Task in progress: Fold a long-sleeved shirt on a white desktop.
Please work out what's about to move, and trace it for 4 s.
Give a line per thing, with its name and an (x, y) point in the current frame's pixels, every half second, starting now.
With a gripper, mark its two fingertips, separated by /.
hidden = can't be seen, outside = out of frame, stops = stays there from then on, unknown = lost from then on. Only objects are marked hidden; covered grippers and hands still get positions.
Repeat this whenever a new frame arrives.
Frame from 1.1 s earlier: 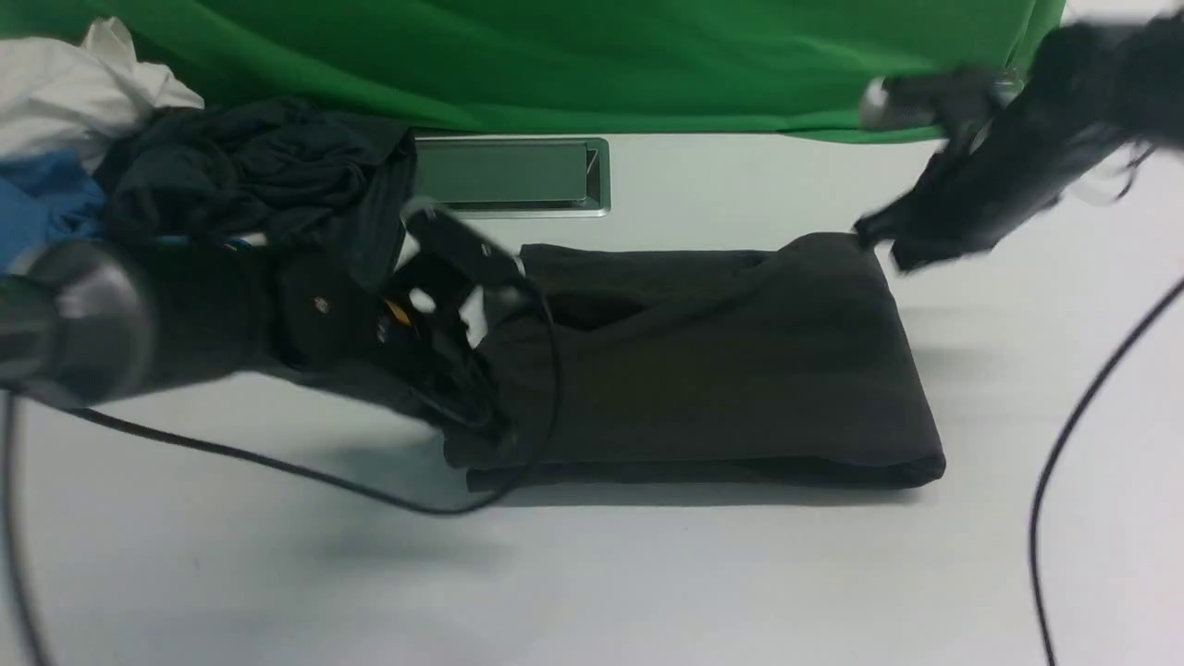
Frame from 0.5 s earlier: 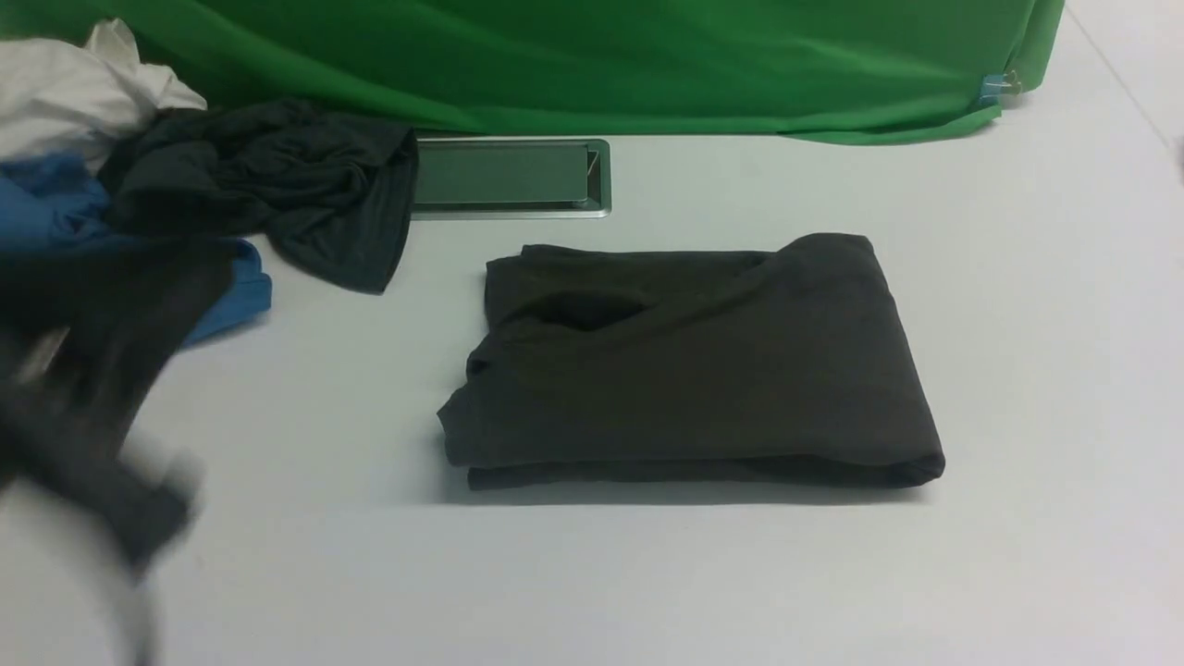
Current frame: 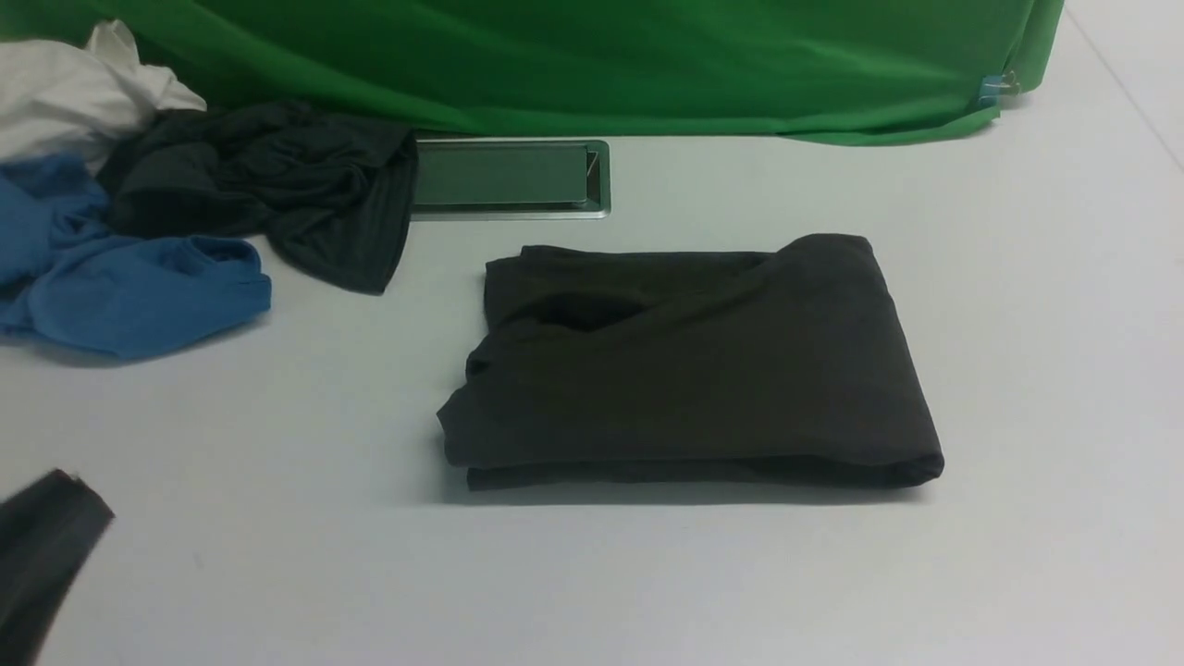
robot's left gripper: (78, 499)/(82, 502) (167, 552)/(171, 555) (171, 556)/(175, 558) (172, 557)/(176, 560) (172, 557)/(176, 560) (52, 529)/(56, 530) (93, 576)/(97, 577) stops

